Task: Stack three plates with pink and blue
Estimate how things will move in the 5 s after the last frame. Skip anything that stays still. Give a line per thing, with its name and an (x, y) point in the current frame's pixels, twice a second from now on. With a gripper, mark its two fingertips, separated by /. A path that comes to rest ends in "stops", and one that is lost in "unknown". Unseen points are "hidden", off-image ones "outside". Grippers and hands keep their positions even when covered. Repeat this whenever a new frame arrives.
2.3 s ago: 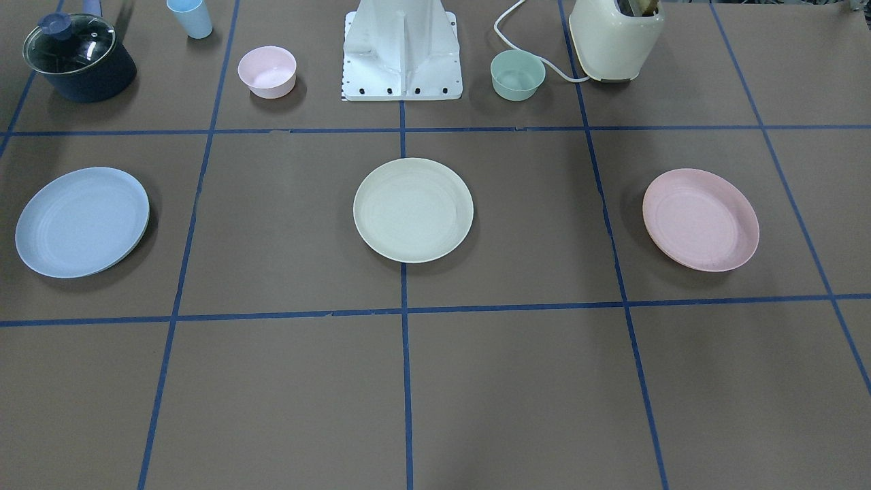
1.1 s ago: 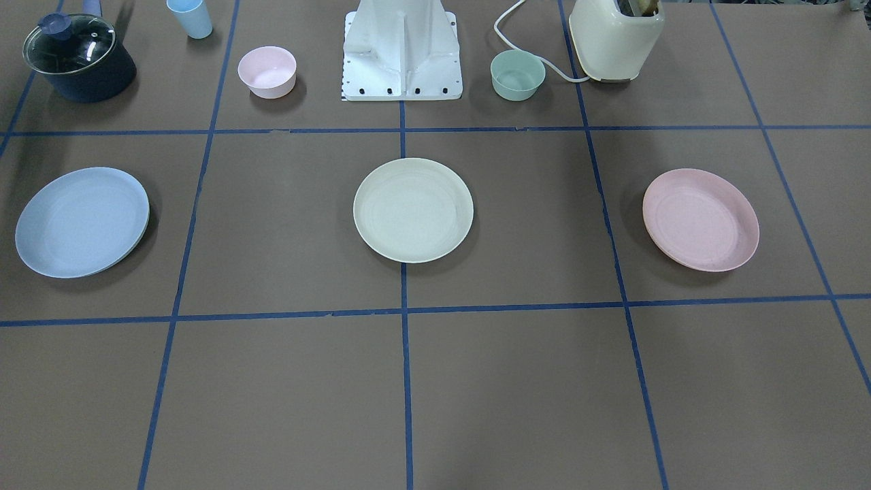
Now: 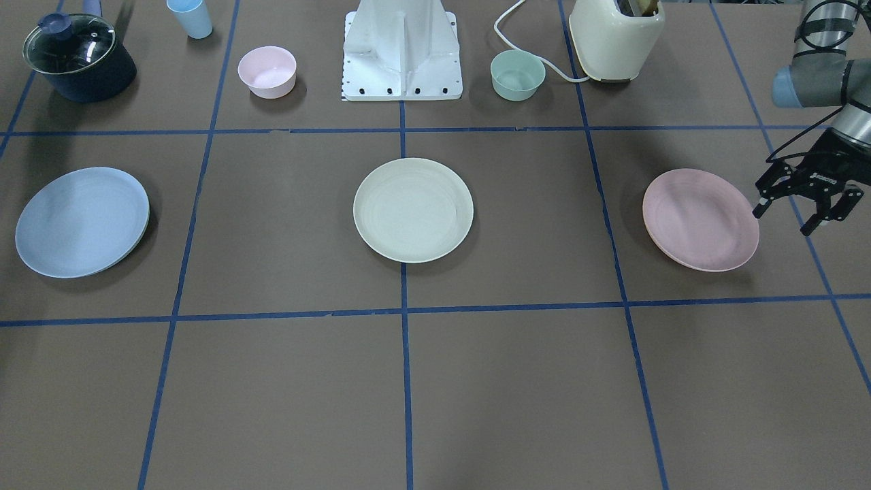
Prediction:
pink plate: (701, 220) (700, 220) (699, 220) (693, 217) (661, 201) (554, 179) (475, 179) (430, 193) (413, 203) stops
robot's left gripper: (803, 233)/(758, 217) (777, 236)/(741, 226) (759, 234)/(748, 231) (747, 230)/(746, 230) (712, 213)/(710, 212) (624, 186)/(622, 186) (501, 191)/(499, 191) (477, 201)/(475, 200) (477, 200)/(466, 197) (548, 209)/(505, 191) (664, 224)/(617, 200)
robot's right gripper: outside outside outside outside outside outside outside outside outside outside (8, 207)/outside

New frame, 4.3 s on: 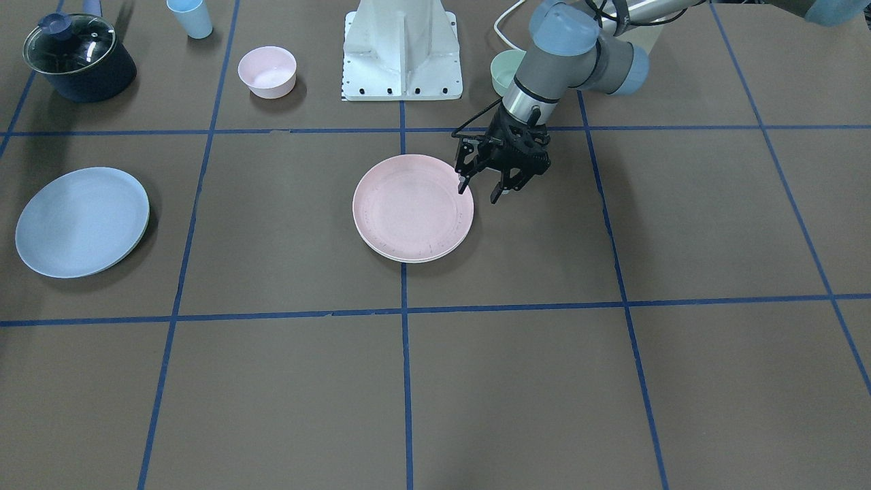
blue plate: (82, 222) (82, 222) (82, 222) (82, 222) (91, 216) (116, 218) (157, 231) (259, 226) (352, 213) (404, 206) (411, 205)
robot's left gripper: (493, 199)/(467, 191) (618, 221)/(573, 198) (677, 223)/(631, 198) (684, 218)/(638, 193) (688, 216)/(642, 191) (699, 217)/(653, 193) (803, 201)/(754, 180) outside/(834, 162) stops
robot's right gripper: outside outside (31, 204)/outside (41, 210)/outside (36, 219)/(30, 220) (55, 222)/(52, 223) (100, 242)/(98, 243) (212, 230)/(210, 230) (322, 209)/(320, 210) (351, 192)/(349, 192) (364, 191)/(356, 191)

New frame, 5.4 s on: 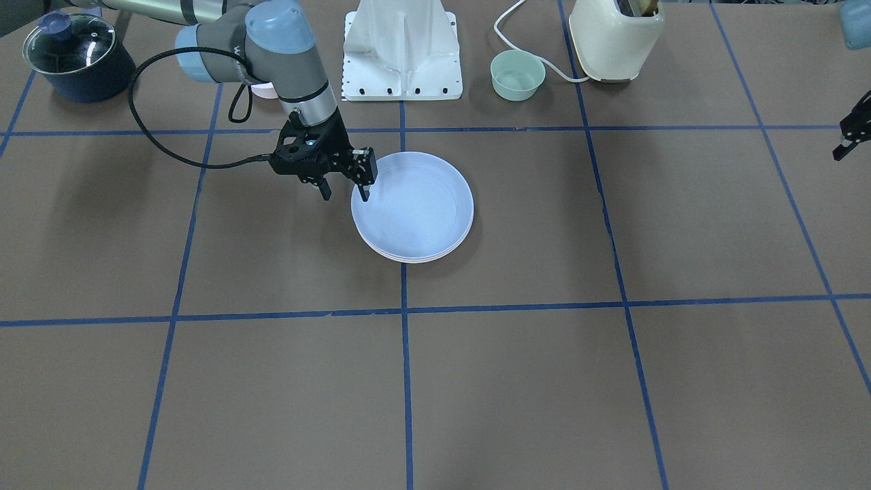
robot's left gripper: outside/(838, 158) outside/(840, 153) outside outside outside outside stops
robot's right gripper: (368, 197)/(338, 196) (295, 235)/(244, 233) (103, 282)/(40, 290) outside outside outside outside stops

